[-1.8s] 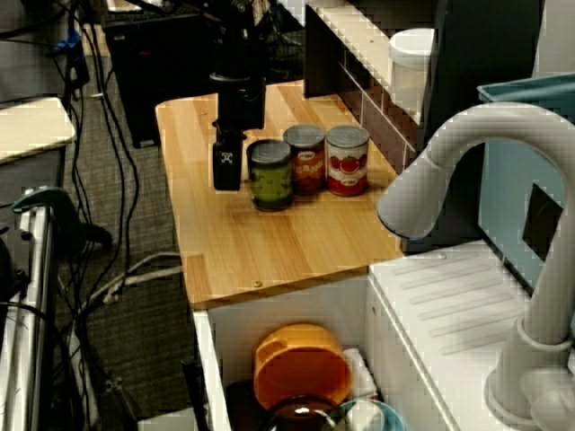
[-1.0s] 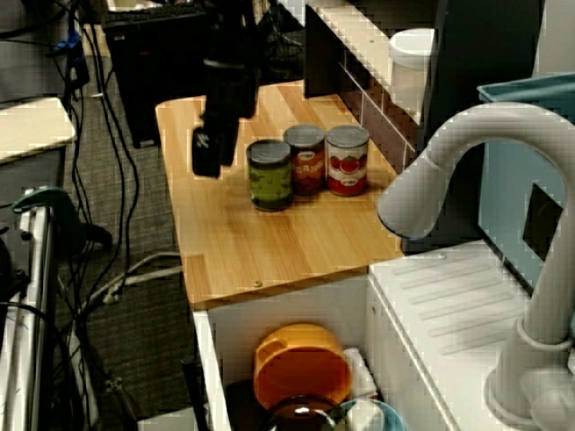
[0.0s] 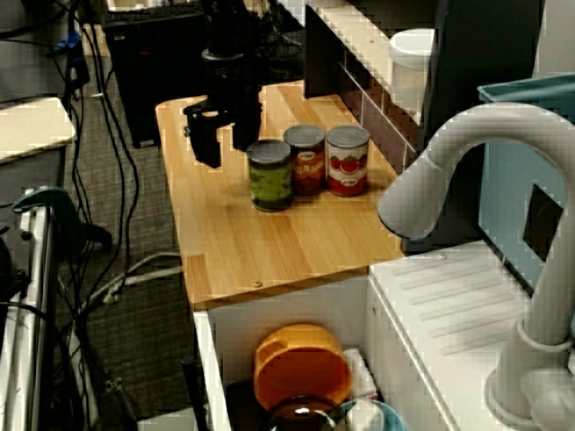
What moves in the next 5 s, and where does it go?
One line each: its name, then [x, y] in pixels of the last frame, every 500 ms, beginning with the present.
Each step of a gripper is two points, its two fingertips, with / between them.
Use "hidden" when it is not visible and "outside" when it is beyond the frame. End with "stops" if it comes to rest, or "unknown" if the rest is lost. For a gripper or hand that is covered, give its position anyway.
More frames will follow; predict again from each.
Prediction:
green can: [270, 175] [270, 175] [271, 176] [273, 178] [274, 180] [292, 194] [302, 202] stops
black robot gripper: [212, 165]/[244, 149] [227, 159]/[258, 149] [234, 155]/[265, 151] [230, 156]/[260, 156] [226, 156]/[254, 161] [229, 176]/[257, 184] [228, 189]/[257, 199] [223, 179]/[247, 182] [216, 159]/[233, 153] [235, 154]/[228, 146] [258, 144]/[237, 137]

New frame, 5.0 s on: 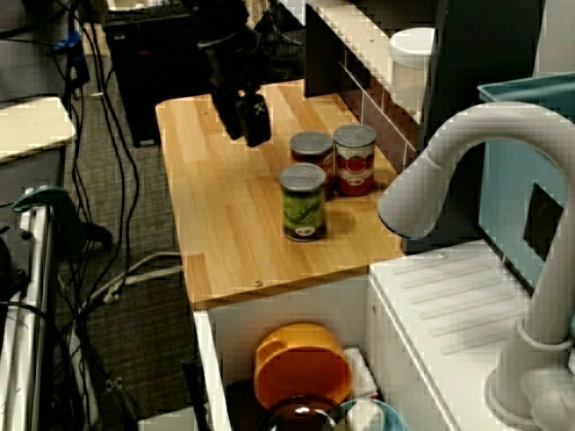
green can: [303, 203] [303, 203] [303, 203] [303, 203] [303, 203] [304, 217] [305, 230] stops
orange beans can: [312, 167] [312, 167] [312, 169] [312, 170] [312, 171] [313, 189] [314, 200] stops
black robot gripper: [258, 144]/[237, 137] [288, 146]/[269, 137] [293, 147]/[280, 138] [299, 149]/[291, 138] [305, 150]/[302, 138] [290, 165]/[292, 154] [270, 189]/[274, 177] [259, 187]/[267, 178] [261, 149]/[279, 146] [252, 161]/[278, 162] [254, 173]/[280, 172]

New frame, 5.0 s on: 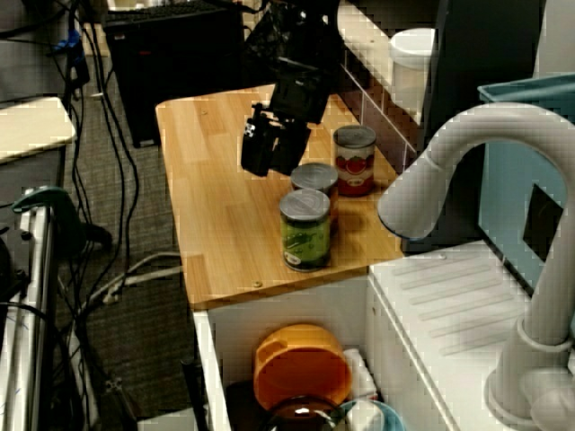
green can: [305, 230] [299, 309] [292, 388] [292, 420] stops
orange beans can: [314, 200] [328, 225] [341, 249] [356, 321] [365, 383] stops
orange pot: [302, 369] [303, 369] [304, 370] [296, 370] [287, 370] stops
black robot gripper: [254, 173]/[280, 172] [264, 214]/[293, 213] [274, 256]/[305, 254] [271, 273]/[303, 272] [260, 267]/[290, 266] [250, 237]/[273, 228] [261, 202]/[255, 189] [266, 194]/[253, 185] [271, 186]/[251, 180] [261, 197]/[236, 193] [260, 209]/[238, 204]

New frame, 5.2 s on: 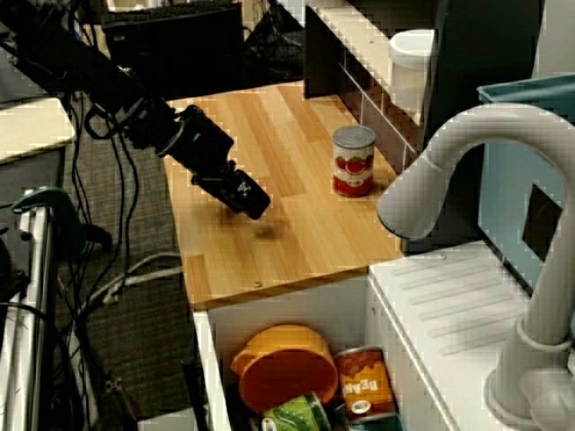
black robot gripper: [261, 213]/[241, 207] [269, 216]/[250, 208] [275, 221]/[259, 210] [289, 211]/[282, 196] [295, 200]/[292, 185] [293, 191]/[289, 177] [292, 190]/[288, 176] [288, 188]/[284, 174] [282, 184]/[278, 170] [268, 180]/[263, 167] [252, 169]/[247, 157]

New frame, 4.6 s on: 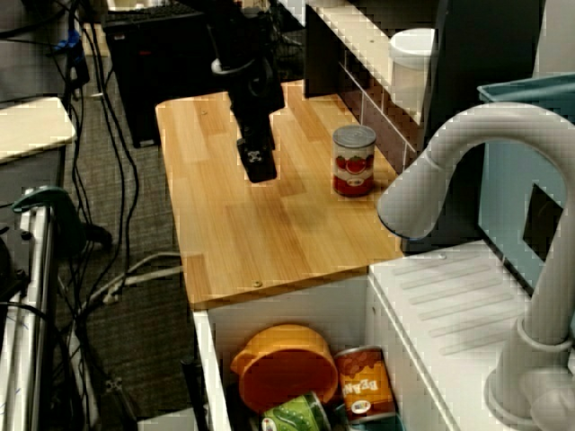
black robot gripper: [264, 180]/[259, 166] [249, 167]/[245, 155] [234, 154]/[230, 144] [234, 155]/[230, 144] [253, 182]/[251, 170] [289, 179]/[282, 168] [305, 168]/[297, 157] [327, 174]/[319, 163] [346, 176]/[338, 165] [355, 174]/[346, 163] [359, 175]/[350, 164]

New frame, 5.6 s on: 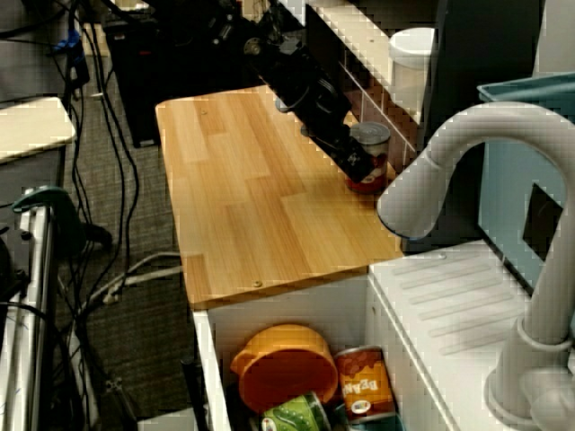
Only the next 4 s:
red and white tomato can: [367, 158] [372, 155] [376, 153] [378, 152] [378, 151] [378, 150] stops
black robot gripper: [366, 176]/[357, 164] [371, 173]/[362, 161] [375, 171]/[366, 160] [378, 168]/[369, 157] [380, 167]/[371, 156] [380, 166]/[371, 155] [377, 163]/[368, 153] [370, 162]/[361, 152] [347, 157]/[338, 146]

